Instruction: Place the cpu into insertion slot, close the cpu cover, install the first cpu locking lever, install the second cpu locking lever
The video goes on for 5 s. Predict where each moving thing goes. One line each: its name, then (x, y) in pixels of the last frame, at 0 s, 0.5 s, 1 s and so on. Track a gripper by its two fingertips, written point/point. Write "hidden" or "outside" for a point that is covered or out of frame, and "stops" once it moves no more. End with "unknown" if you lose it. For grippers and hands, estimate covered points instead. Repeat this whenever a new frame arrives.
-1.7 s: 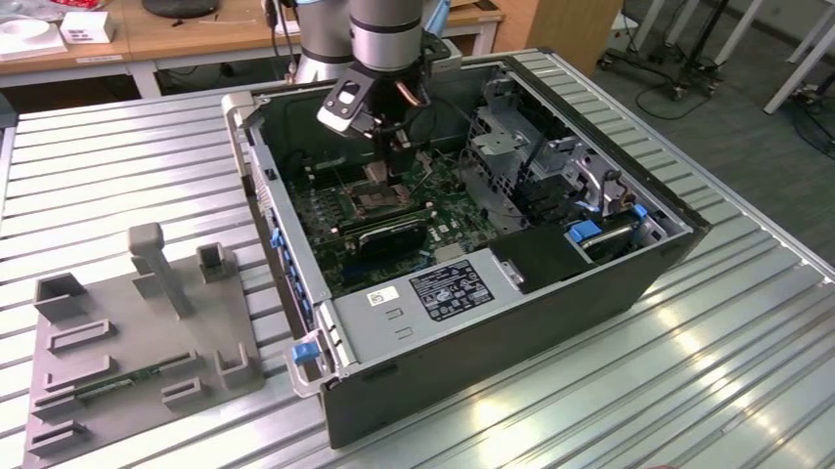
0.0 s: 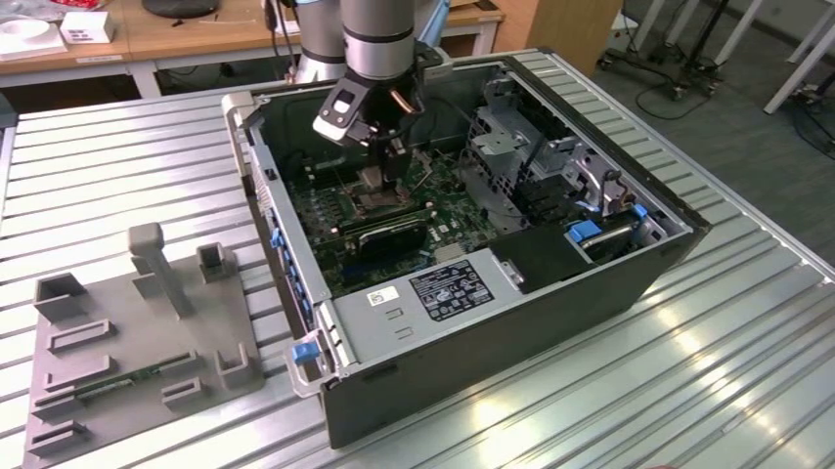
silver cpu chip: (376, 176) (376, 179) (375, 181) (374, 183) (374, 184) (374, 186) stops

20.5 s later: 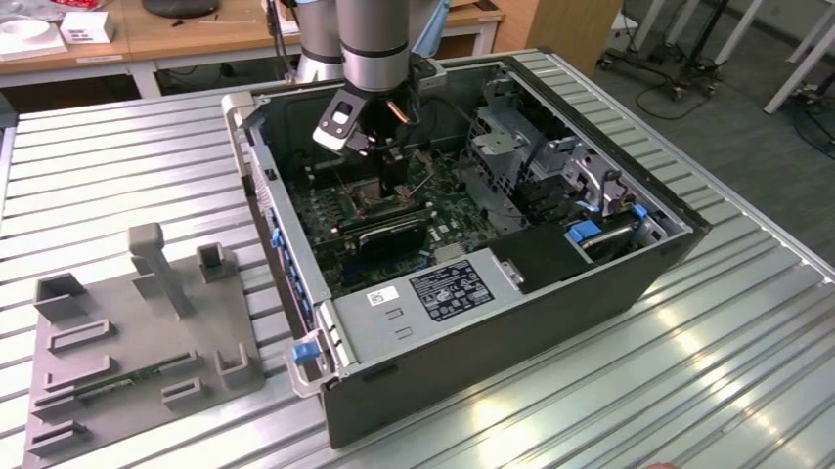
gripper: (391, 200)/(375, 174) (389, 197)/(377, 179) (386, 193)/(380, 184) (383, 189)/(382, 188) (383, 189)/(383, 189) (379, 190)/(379, 190) stops

